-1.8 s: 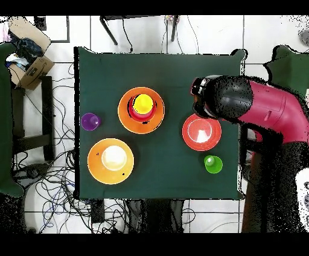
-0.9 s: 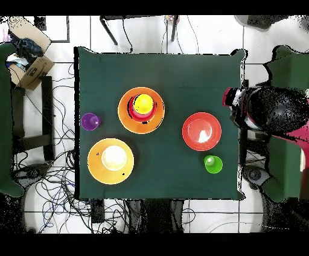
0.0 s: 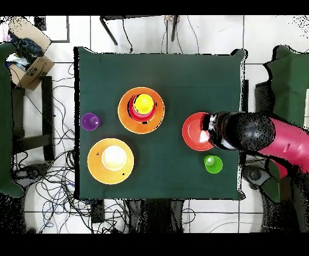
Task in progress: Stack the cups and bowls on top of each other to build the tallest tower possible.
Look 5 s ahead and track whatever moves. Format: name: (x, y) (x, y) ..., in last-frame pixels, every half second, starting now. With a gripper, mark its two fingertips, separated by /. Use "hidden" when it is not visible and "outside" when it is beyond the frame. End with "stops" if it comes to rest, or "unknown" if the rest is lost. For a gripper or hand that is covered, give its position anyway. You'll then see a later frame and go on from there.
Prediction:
gripper: (210, 119)/(220, 121) (198, 127)/(209, 128) (194, 133)/(204, 133) (192, 135)/(202, 135) (190, 139)/(200, 139) (189, 141)/(199, 141) (189, 141)/(199, 141) (185, 143)/(195, 143) (181, 146)/(190, 145) (184, 151)/(193, 150) (190, 154)/(199, 154)

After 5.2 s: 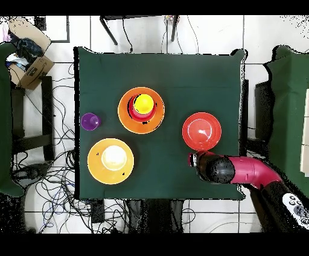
green cup: hidden hidden hidden (213, 164) (214, 164) (214, 164) (213, 167) (219, 163) (218, 159) hidden hidden
gripper: (196, 156)/(204, 155) (202, 157)/(212, 157) (204, 157)/(213, 157) (204, 161)/(213, 161) (200, 168)/(209, 167) (196, 170)/(205, 169) (202, 170)/(204, 170) (211, 164)/(211, 164) (209, 159)/(209, 159) (194, 160)/(194, 160) (181, 131)/(181, 131)

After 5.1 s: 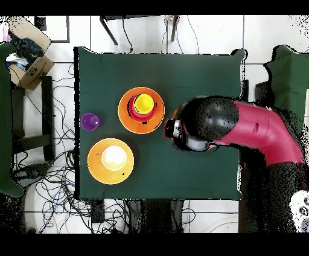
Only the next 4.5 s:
green cup: hidden hidden (170, 94) (172, 93) (172, 98) (169, 104) (160, 105) (153, 107) (150, 110) (148, 112)
gripper: (185, 140)/(185, 140) (170, 111)/(170, 111) (163, 93)/(163, 93) (164, 86)/(164, 86) (164, 94)/(164, 94) (161, 98)/(161, 98) (153, 99)/(153, 99) (145, 101)/(145, 101) (144, 105)/(144, 105) (140, 106)/(140, 106)

